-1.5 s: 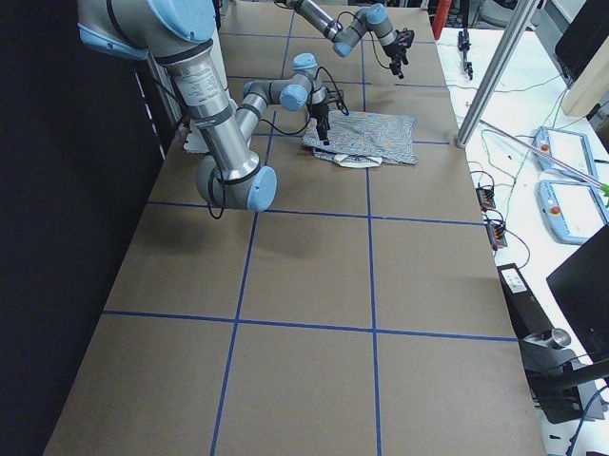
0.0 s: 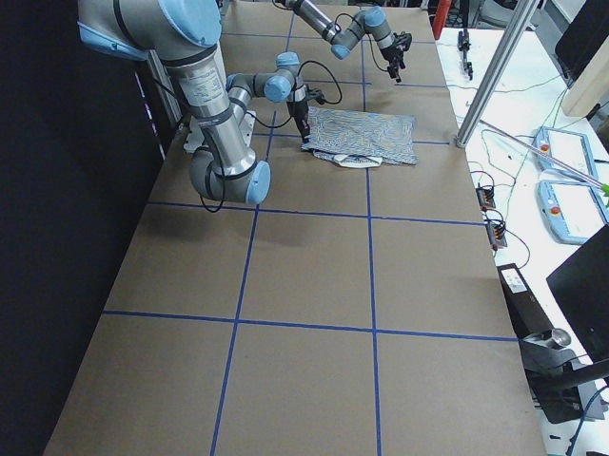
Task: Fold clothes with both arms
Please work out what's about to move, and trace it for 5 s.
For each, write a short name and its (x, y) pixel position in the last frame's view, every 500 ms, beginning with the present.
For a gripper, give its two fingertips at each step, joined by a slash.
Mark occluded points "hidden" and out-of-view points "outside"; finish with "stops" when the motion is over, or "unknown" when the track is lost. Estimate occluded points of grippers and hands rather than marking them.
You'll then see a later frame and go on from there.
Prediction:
robot's left gripper: (403, 72)/(399, 85) (402, 73)/(398, 85) (402, 73)/(398, 86) (402, 74)/(398, 86) (401, 74)/(397, 86) (401, 75)/(397, 87) (401, 75)/(397, 87) (401, 75)/(397, 87) (400, 76)/(396, 88) (400, 76)/(396, 88) (387, 78)/(384, 87)
robot's right gripper: (305, 141)/(307, 144) (308, 148)/(308, 148) (298, 158)/(298, 158) (300, 150)/(303, 157) (316, 143)/(319, 151) (317, 146)/(319, 150) (317, 150)/(318, 153) (316, 152)/(316, 152) (312, 161)/(312, 161) (312, 157)/(314, 163) (313, 143)/(314, 159)

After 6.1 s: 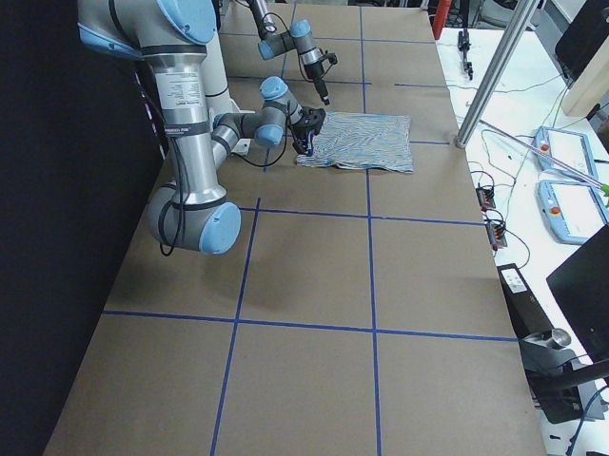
robot's left gripper: (324, 103)/(327, 106) (322, 108)/(324, 111) (313, 113)/(315, 116) (310, 114)/(312, 117) (306, 111)/(308, 114) stops

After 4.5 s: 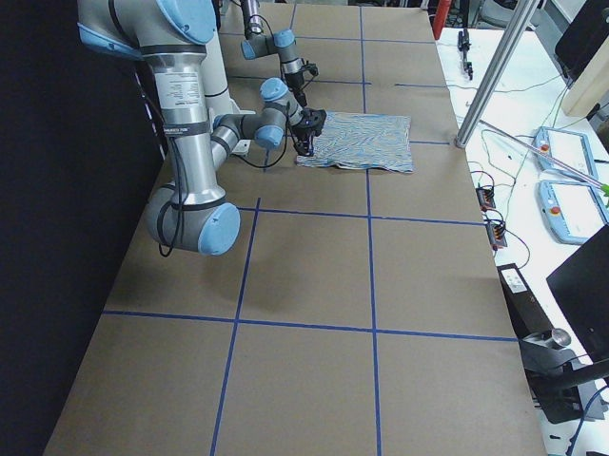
robot's left gripper: (303, 113)/(305, 117) (303, 115)/(305, 117) (304, 116)/(304, 116) (305, 115)/(305, 115) (305, 115)/(305, 115) (304, 115)/(305, 115) (304, 115)/(305, 115) (304, 115)/(304, 115) (304, 115)/(304, 115) (304, 115)/(304, 115) (302, 100)/(302, 100)
robot's right gripper: (320, 135)/(312, 155) (320, 135)/(312, 155) (320, 134)/(312, 154) (319, 130)/(310, 143) (317, 140)/(308, 151) (317, 143)/(309, 153) (318, 146)/(310, 156) (314, 148)/(306, 157) (312, 150)/(305, 158) (310, 152)/(310, 152) (306, 135)/(306, 135)

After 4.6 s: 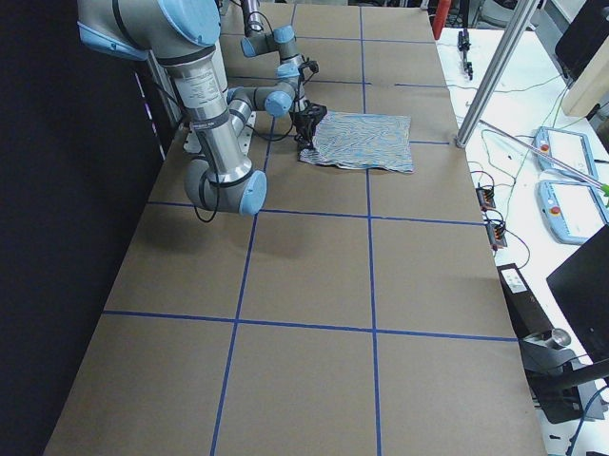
striped shirt: (357, 141) (347, 141) (338, 141) (331, 141) (337, 144) (340, 145) stops
robot's left gripper: (305, 114)/(305, 114) (299, 91)/(299, 91) (293, 76)/(293, 76) (324, 88)/(324, 88) (348, 100)/(348, 100) (354, 111)/(354, 112) (355, 116)/(356, 116) (358, 95)/(357, 102) (360, 86)/(357, 95) stops
robot's right gripper: (311, 149)/(311, 150) (302, 128)/(302, 128) (294, 121)/(294, 121) (312, 132)/(312, 132) (335, 141)/(335, 141) (351, 148)/(351, 149) (356, 151)/(356, 152) (359, 136)/(354, 148) (343, 134)/(341, 148) (337, 142)/(338, 154) (352, 149)/(353, 160)

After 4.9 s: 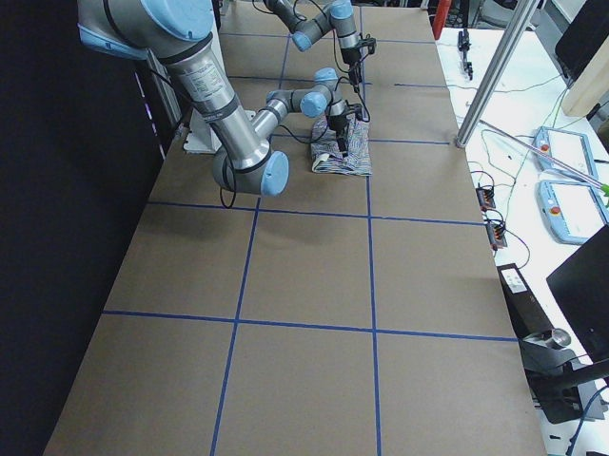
robot's left gripper: (360, 85)/(357, 95) (360, 85)/(357, 94) (352, 93)/(351, 102) (334, 112)/(334, 119) (338, 119)/(338, 126) (339, 124)/(338, 129) (332, 126)/(332, 130) (327, 124)/(327, 124) (326, 121)/(326, 122) (323, 113)/(323, 113) (330, 106)/(329, 109)
robot's right gripper: (348, 148)/(348, 159) (380, 157)/(381, 168) (391, 138)/(391, 151) (393, 132)/(393, 146) (392, 132)/(392, 147) (391, 134)/(391, 149) stops

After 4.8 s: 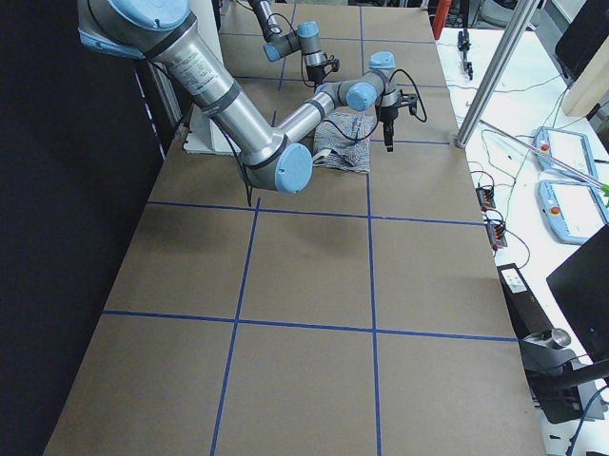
robot's left gripper: (324, 111)/(323, 112) (340, 99)/(338, 106) (354, 106)/(354, 118) (354, 114)/(353, 126) (357, 114)/(356, 127) (373, 110)/(372, 124) (386, 102)/(385, 115) (382, 67)/(378, 79) (388, 15)/(378, 27) (371, 0)/(364, 11) outside
robot's right gripper: (390, 137)/(390, 152) (389, 136)/(389, 151) (388, 138)/(388, 153) (388, 139)/(388, 153) (388, 139)/(388, 154) (388, 140)/(388, 155) (388, 142)/(388, 158) (393, 154)/(396, 170) (401, 216)/(411, 239) (350, 291)/(353, 323) (321, 320)/(318, 355)

